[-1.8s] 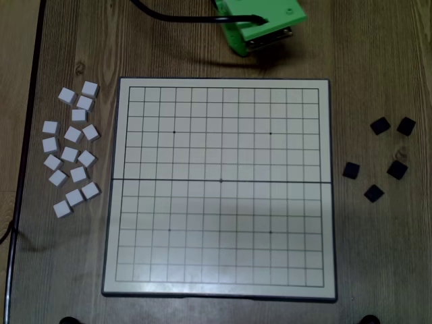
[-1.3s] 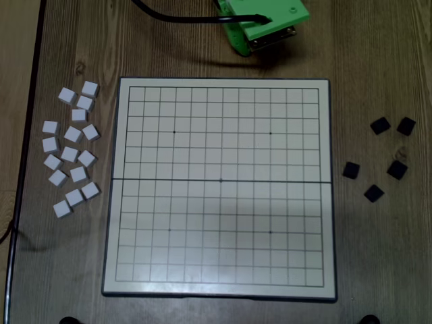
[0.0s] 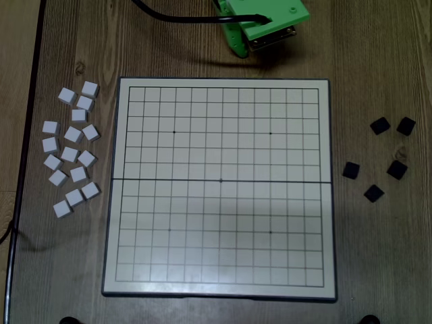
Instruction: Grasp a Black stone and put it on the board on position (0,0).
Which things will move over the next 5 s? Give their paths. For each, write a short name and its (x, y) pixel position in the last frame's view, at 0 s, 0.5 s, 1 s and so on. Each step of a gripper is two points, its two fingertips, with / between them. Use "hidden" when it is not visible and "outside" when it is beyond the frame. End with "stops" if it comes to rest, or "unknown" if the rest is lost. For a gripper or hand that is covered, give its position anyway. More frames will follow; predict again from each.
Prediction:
gripper: (250, 62)/(249, 61) (249, 63)/(249, 62) (265, 68)/(265, 68) (295, 65)/(295, 65) (345, 80)/(345, 80) (361, 99)/(361, 99) (368, 104)/(368, 104) (366, 106)/(366, 106) (366, 108)/(366, 108) (367, 114)/(367, 114) (367, 118)/(369, 114)

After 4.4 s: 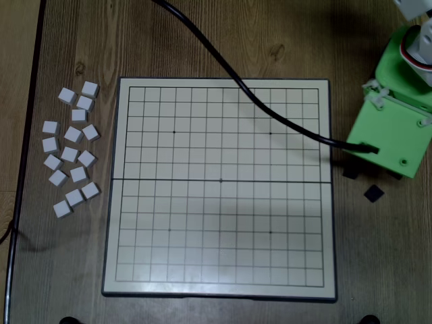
gripper: (366, 113)/(366, 113) (367, 118)/(369, 115) (367, 118)/(369, 113) (361, 123)/(364, 118) (358, 125)/(361, 119) (361, 118)/(364, 112) (363, 123)/(366, 118) (355, 117)/(359, 111) (348, 117)/(351, 113) (350, 110)/(350, 110) (338, 124)/(338, 124)

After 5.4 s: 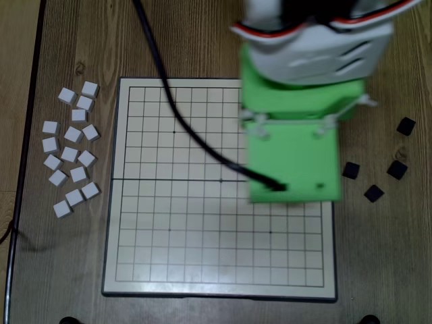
gripper: (283, 141)/(283, 141) (232, 160)/(232, 160) (221, 170)/(221, 170) (223, 170)/(223, 170) (223, 178)/(223, 178) (222, 188)/(222, 188) (222, 186)/(222, 186) (222, 182)/(222, 182) (222, 184)/(222, 184) (221, 180)/(221, 180) (220, 180)/(220, 177)

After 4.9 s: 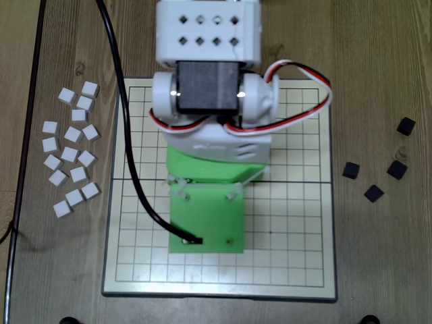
gripper: (220, 181)/(220, 179) (220, 180)/(220, 174) (221, 175)/(221, 167) (225, 164)/(225, 154) (225, 165)/(225, 155) (224, 163)/(224, 163) (225, 104)/(225, 104) (223, 67)/(223, 67) (224, 68)/(224, 68) (225, 75)/(225, 75) (223, 65)/(223, 65)

